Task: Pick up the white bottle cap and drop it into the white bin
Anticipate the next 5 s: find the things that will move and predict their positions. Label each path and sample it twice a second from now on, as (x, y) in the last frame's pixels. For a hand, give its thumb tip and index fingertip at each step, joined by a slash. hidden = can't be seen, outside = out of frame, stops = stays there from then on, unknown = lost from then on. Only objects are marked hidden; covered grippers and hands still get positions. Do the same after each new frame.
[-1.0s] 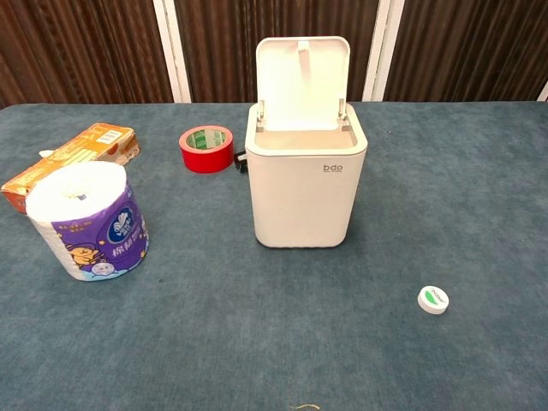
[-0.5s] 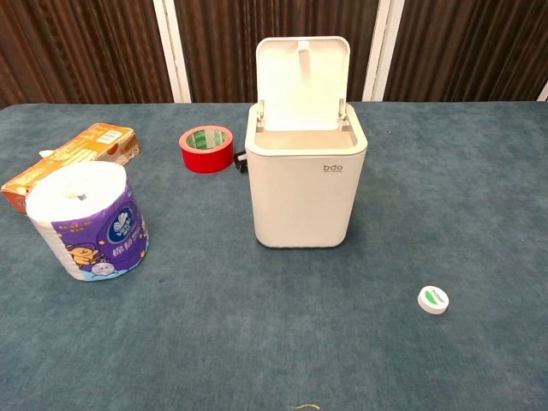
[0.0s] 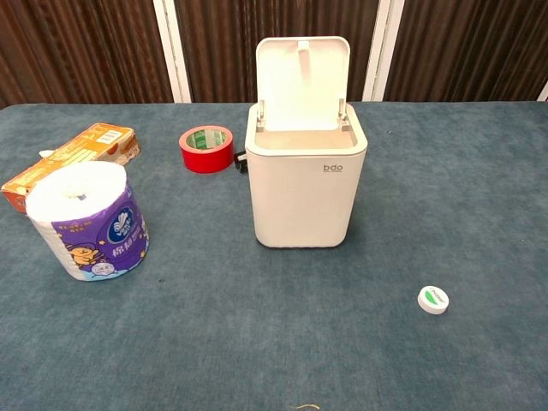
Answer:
white bottle cap with green logo: (433, 300) (433, 300) (433, 300) (433, 300) (435, 301) (445, 292) (447, 218) (431, 77) (323, 80) hidden hidden
robot hand with black fingers: outside (518, 271)/(467, 208) (470, 301)/(432, 261) (455, 308)/(423, 276) (451, 316)/(424, 287) (453, 307)/(435, 281) (453, 235)/(440, 203) (432, 98)/(424, 58) (327, 96)/(319, 66) (330, 117)/(302, 60) (430, 89)/(407, 28)

